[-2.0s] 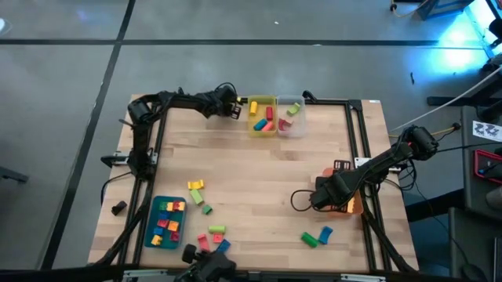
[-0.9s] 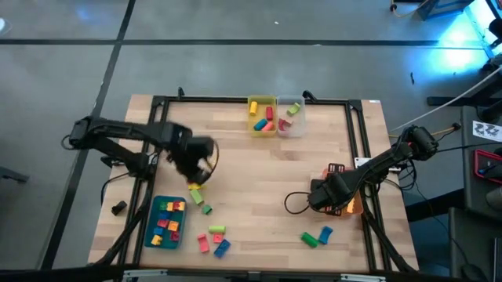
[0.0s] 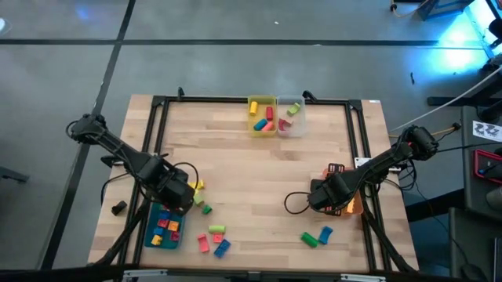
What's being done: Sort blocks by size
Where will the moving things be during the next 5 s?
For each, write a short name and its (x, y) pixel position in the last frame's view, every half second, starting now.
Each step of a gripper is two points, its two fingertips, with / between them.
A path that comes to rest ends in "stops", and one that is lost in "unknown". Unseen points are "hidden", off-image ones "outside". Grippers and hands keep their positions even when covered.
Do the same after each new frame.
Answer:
yellow arch block: (195, 185) (195, 185) (195, 185) (195, 185) hidden (195, 185) (195, 185) hidden hidden (249, 147) (283, 119)
robot's left gripper: (170, 203)/(174, 206) (167, 201)/(171, 204) (166, 200)/(170, 204) (175, 201)/(183, 206) (190, 186)/(198, 188) (187, 179)/(196, 180) (187, 183)/(195, 184) (188, 187)/(193, 187) (214, 184)/(215, 184) (246, 147)/(247, 147) (278, 117)/(279, 118)
robot's right gripper: (331, 196)/(332, 184) (331, 196)/(332, 184) (331, 196)/(332, 184) (331, 196)/(332, 184) (331, 196)/(331, 185) (328, 193)/(329, 182) (332, 193)/(332, 182) (340, 189)/(340, 178) (333, 181)/(334, 169) (310, 181)/(313, 169) (313, 198)/(313, 186)

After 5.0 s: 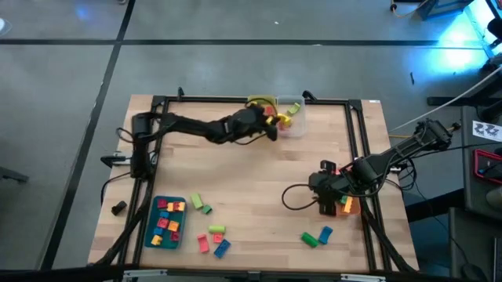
yellow arch block: (283, 119) (289, 117) (292, 124) (298, 124) (300, 124) (300, 124) (300, 124) hidden hidden (300, 124) hidden
long dark green block: (309, 240) (309, 240) (309, 240) (309, 240) hidden hidden hidden hidden (251, 119) hidden (260, 108)
robot's left gripper: (278, 117)/(279, 118) (284, 113)/(285, 114) (281, 110)/(285, 114) (289, 126)/(293, 132) (294, 139)/(296, 146) (288, 136)/(290, 144) (242, 149)/(243, 157) (204, 169)/(207, 177) (199, 184)/(202, 192) (197, 194)/(197, 202) (200, 196)/(197, 203)
robot's right gripper: (313, 198)/(313, 186) (312, 208)/(315, 197) (308, 222)/(311, 211) (306, 242)/(310, 232) (304, 242)/(309, 233) (305, 235)/(307, 228) (285, 210)/(285, 203) (258, 155)/(257, 148) (254, 116)/(256, 108) (260, 121)/(262, 112) (271, 135)/(272, 125)

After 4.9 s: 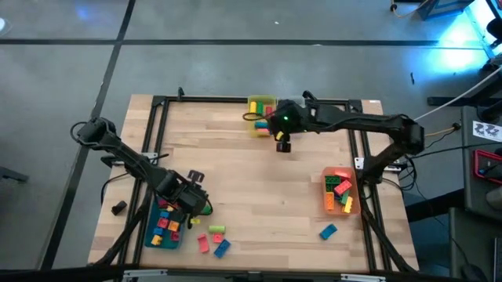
light green block: hidden hidden hidden hidden hidden hidden hidden hidden (240, 184) (258, 159) (280, 128)
robot's left gripper: (199, 196)/(196, 203) (204, 196)/(199, 202) (203, 197)/(197, 203) (201, 199)/(195, 204) (199, 198)/(193, 203) (204, 202)/(199, 207) (207, 204)/(203, 209) (212, 205)/(208, 211) (227, 190)/(224, 196) (262, 155)/(262, 162) (282, 126)/(284, 133)
robot's right gripper: (270, 133)/(270, 123) (272, 145)/(272, 134) (272, 157)/(271, 147) (273, 167)/(271, 156) (277, 169)/(275, 158) (284, 167)/(282, 156) (300, 166)/(300, 155) (302, 166)/(302, 156) (302, 167)/(302, 156) (305, 170)/(306, 161) (306, 172)/(308, 163)

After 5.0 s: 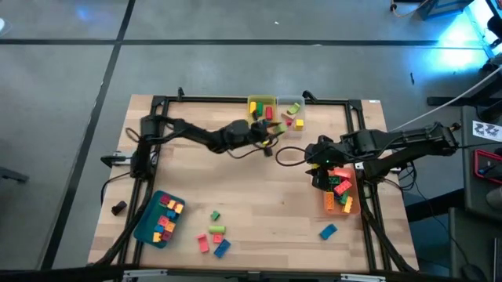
light green block: (280, 128) (289, 117) (292, 124) stops
small red block: (165, 200) (165, 200) (165, 200) (165, 200) (165, 200) hidden hidden hidden (166, 211) (162, 207) (159, 203)
robot's left gripper: (282, 126)/(284, 133) (290, 114)/(293, 120) (286, 108)/(291, 116) (241, 139)/(244, 149) (183, 180)/(185, 188) (179, 191)/(178, 199) (178, 192)/(177, 200) (178, 193)/(177, 199) (177, 197)/(177, 198) (176, 197)/(176, 197) (174, 194)/(174, 196)

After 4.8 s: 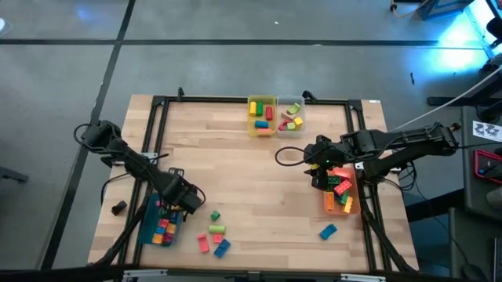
pink arch block: (203, 244) (203, 244) (203, 244) (203, 244) (203, 244) hidden hidden hidden hidden hidden (269, 173)
robot's left gripper: (174, 195)/(174, 195) (173, 191)/(173, 197) (181, 198)/(183, 204) (208, 225)/(210, 231) (203, 243)/(204, 249) (204, 242)/(204, 249) (201, 232)/(202, 238) (202, 234)/(203, 240) (202, 238)/(203, 239) (217, 230)/(217, 232) (275, 161)/(275, 162)
robot's right gripper: (305, 172)/(306, 163) (305, 172)/(306, 163) (305, 172)/(306, 163) (305, 172)/(306, 163) (314, 184)/(315, 174) (312, 206)/(311, 195) (312, 210)/(311, 200) (312, 210)/(311, 200) (312, 210)/(311, 200) (312, 210)/(311, 200) (314, 213)/(312, 203)

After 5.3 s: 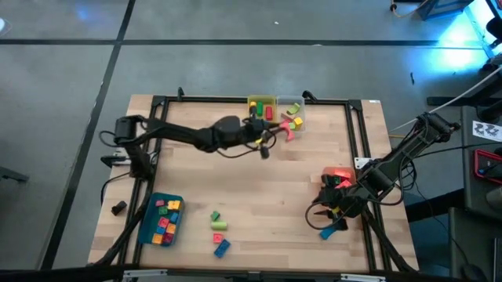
pink arch block: (286, 131) (293, 114) (292, 113) (286, 117) stops
robot's left gripper: (283, 126)/(283, 128) (290, 110)/(291, 111) (288, 104)/(290, 107) (286, 102)/(291, 107) (288, 105)/(292, 111) (288, 106)/(292, 111) (288, 105)/(292, 110) (289, 106)/(293, 111) (292, 104)/(296, 110) (271, 126)/(272, 132) (235, 156)/(236, 159)
robot's right gripper: (314, 214)/(312, 204) (316, 219)/(313, 209) (318, 223)/(314, 213) (326, 240)/(320, 230) (328, 244)/(323, 234) (331, 236)/(327, 227) (329, 235)/(325, 226) (328, 237)/(324, 228) (325, 237)/(324, 235) (300, 217)/(299, 215) (291, 154)/(291, 152)

